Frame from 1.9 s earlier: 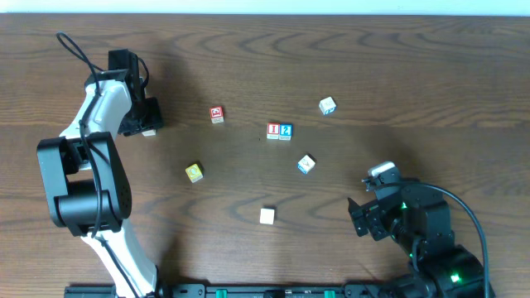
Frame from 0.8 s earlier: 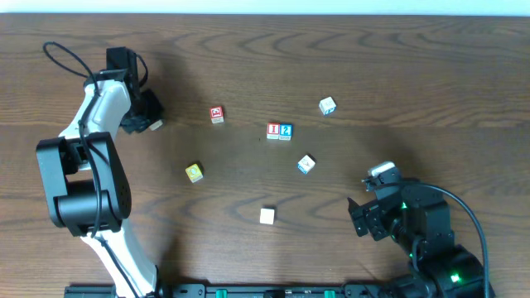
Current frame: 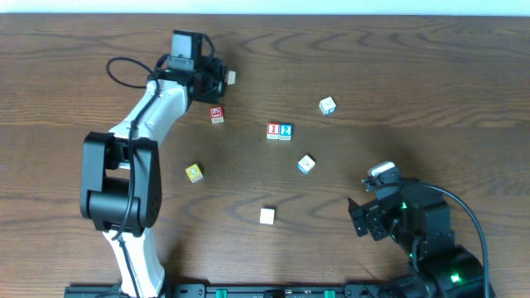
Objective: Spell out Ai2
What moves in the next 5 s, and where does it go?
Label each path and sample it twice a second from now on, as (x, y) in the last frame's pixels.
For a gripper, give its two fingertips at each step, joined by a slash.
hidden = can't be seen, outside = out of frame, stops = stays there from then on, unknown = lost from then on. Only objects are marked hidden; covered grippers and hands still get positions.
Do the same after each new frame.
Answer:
red letter A block: (229, 77) (238, 69) (248, 75) hidden hidden hidden hidden hidden hidden hidden hidden
robot's left gripper: (224, 80)/(225, 71) (236, 74)/(236, 64) (248, 78)/(246, 69) (248, 106)/(247, 97) (253, 125)/(253, 116) (253, 130)/(253, 122) (253, 131)/(253, 122) (254, 132)/(254, 124) stops

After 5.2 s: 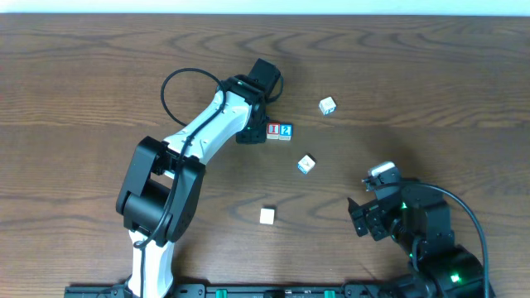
robot's left gripper: (255, 135)/(255, 122) (253, 137)/(253, 129) (248, 135)/(248, 126) (248, 121)/(248, 120) (249, 116)/(249, 115) (248, 120)/(248, 119) (248, 122)/(248, 122) (248, 127)/(248, 127) (249, 129)/(249, 128) (249, 132)/(249, 131) (248, 135)/(249, 134)

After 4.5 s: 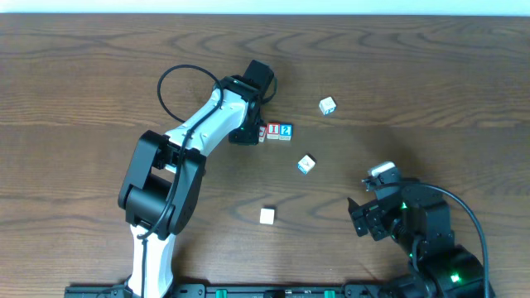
robot's left gripper: (249, 132)/(249, 131) (248, 135)/(249, 134) (245, 138)/(247, 131) (244, 124)/(251, 109) (249, 123)/(256, 112) (257, 131)/(264, 119) (257, 135)/(263, 124) (257, 138)/(265, 123) (258, 137)/(264, 123) stops

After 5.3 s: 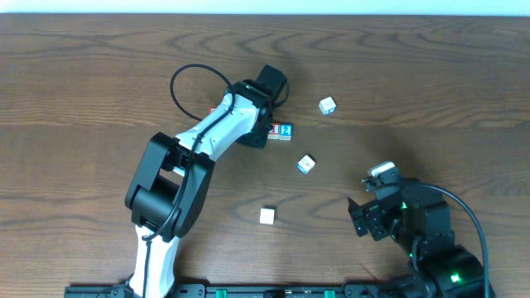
robot's left gripper: (256, 139)/(260, 126) (257, 136)/(260, 127) (255, 137)/(257, 128) (255, 137)/(255, 128) (255, 132)/(254, 123) (254, 134)/(254, 121) (254, 135)/(253, 122) (252, 138)/(252, 124) (248, 139)/(248, 126) (249, 143)/(248, 130) (249, 146)/(248, 133)

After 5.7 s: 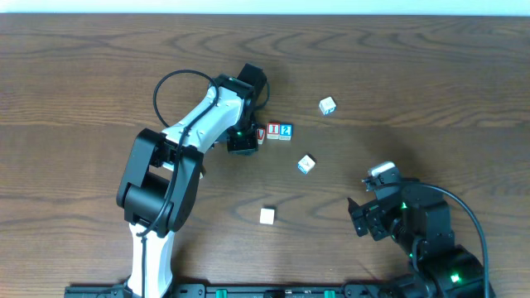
robot's left gripper: (248, 153)/(248, 141) (248, 151)/(248, 139) (249, 148)/(249, 136) (251, 149)/(251, 137) (250, 153)/(250, 141) (254, 154)/(254, 142) (252, 154)/(253, 141) (252, 147)/(253, 134) (253, 145)/(254, 132) (239, 146)/(240, 135) (247, 148)/(255, 132)

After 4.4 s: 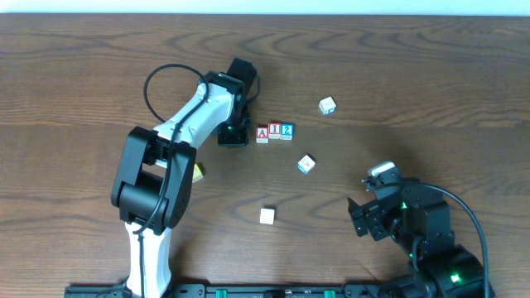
robot's left gripper: (241, 144)/(242, 133) (246, 147)/(253, 131) (251, 158)/(262, 143) (259, 166)/(266, 150) (258, 172)/(262, 156) (260, 168)/(263, 152) (258, 162)/(262, 146) (259, 159)/(262, 143) stops

